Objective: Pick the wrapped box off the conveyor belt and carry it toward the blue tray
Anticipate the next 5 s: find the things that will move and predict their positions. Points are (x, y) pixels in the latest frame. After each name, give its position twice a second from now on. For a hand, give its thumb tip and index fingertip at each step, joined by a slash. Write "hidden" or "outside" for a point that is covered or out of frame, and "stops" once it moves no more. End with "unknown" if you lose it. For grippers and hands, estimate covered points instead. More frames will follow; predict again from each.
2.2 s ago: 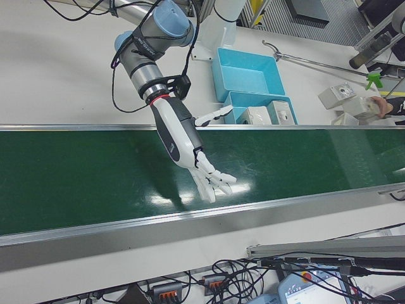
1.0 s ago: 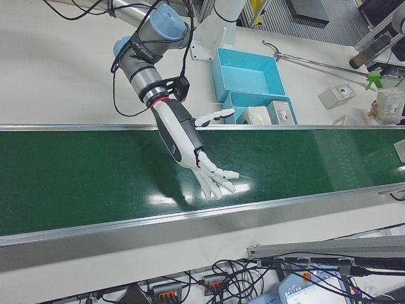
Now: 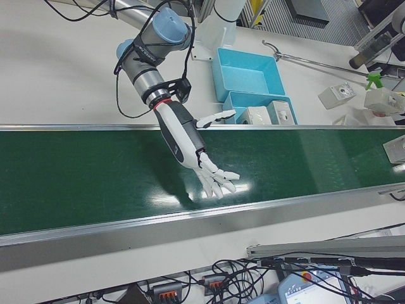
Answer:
wrapped white box: (401, 148) (398, 148) (395, 147) (392, 146) (386, 146) (381, 146) (375, 146) (371, 147) (365, 147) (357, 147) (349, 148)
white five-fingered robot hand: (235, 112)/(239, 177) (235, 112)/(239, 175) (234, 111)/(239, 174) (234, 111)/(239, 173) (234, 110)/(239, 173) (234, 110)/(239, 172) (234, 110)/(239, 172) (233, 114)/(237, 175) (231, 125)/(235, 173) (230, 131)/(235, 171) (232, 123)/(235, 175)

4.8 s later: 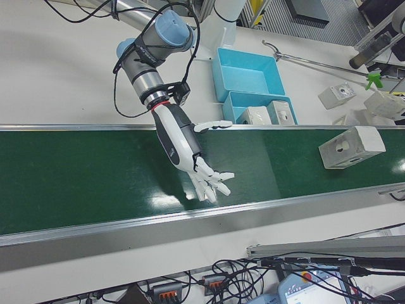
wrapped white box: (352, 148) (344, 148) (337, 148) (329, 148) (322, 148) (314, 149) (306, 149) (293, 149) (280, 150) (271, 150) (265, 150)
second wrapped white box: (385, 105) (383, 100) (382, 95) (381, 89) (372, 98) (364, 107) (357, 114) (364, 113) (371, 112) (376, 111) (376, 111)
white five-fingered robot hand: (232, 123)/(234, 175) (233, 123)/(236, 174) (234, 122)/(238, 174) (235, 122)/(240, 174) (235, 122)/(240, 174) (235, 122)/(239, 174) (236, 121)/(239, 175) (237, 120)/(241, 173) stops
human hand: outside outside outside (373, 104)/(375, 97) (370, 103)/(373, 101) (368, 103)/(372, 105) (367, 102)/(371, 109) (375, 101)/(377, 107) (384, 99)/(382, 105) (389, 98)/(386, 103) (389, 98)/(386, 103)

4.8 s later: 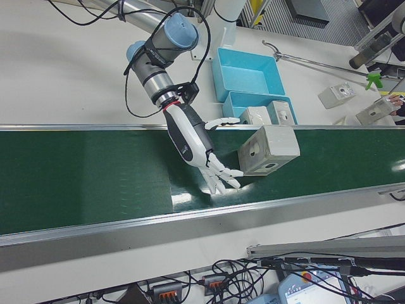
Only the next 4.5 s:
wrapped white box: (268, 150) (257, 149) (246, 148) (235, 148) (259, 124) (282, 102) (296, 95) (311, 87) hidden hidden
second wrapped white box: (376, 111) (376, 111) (376, 111) (376, 111) (383, 104) (390, 98) hidden hidden hidden hidden
white five-fingered robot hand: (240, 120)/(243, 174) (234, 122)/(242, 172) (227, 124)/(240, 170) (221, 125)/(239, 168) (239, 108)/(261, 141) (258, 93)/(282, 118) (275, 86)/(299, 110) (292, 79)/(315, 102) (297, 83)/(317, 106) (301, 86)/(317, 110)
human hand: (389, 98)/(386, 103) (389, 98)/(386, 103) (389, 98)/(386, 103) (389, 98)/(386, 103) (380, 101)/(381, 102) (373, 104)/(376, 101) outside outside outside outside

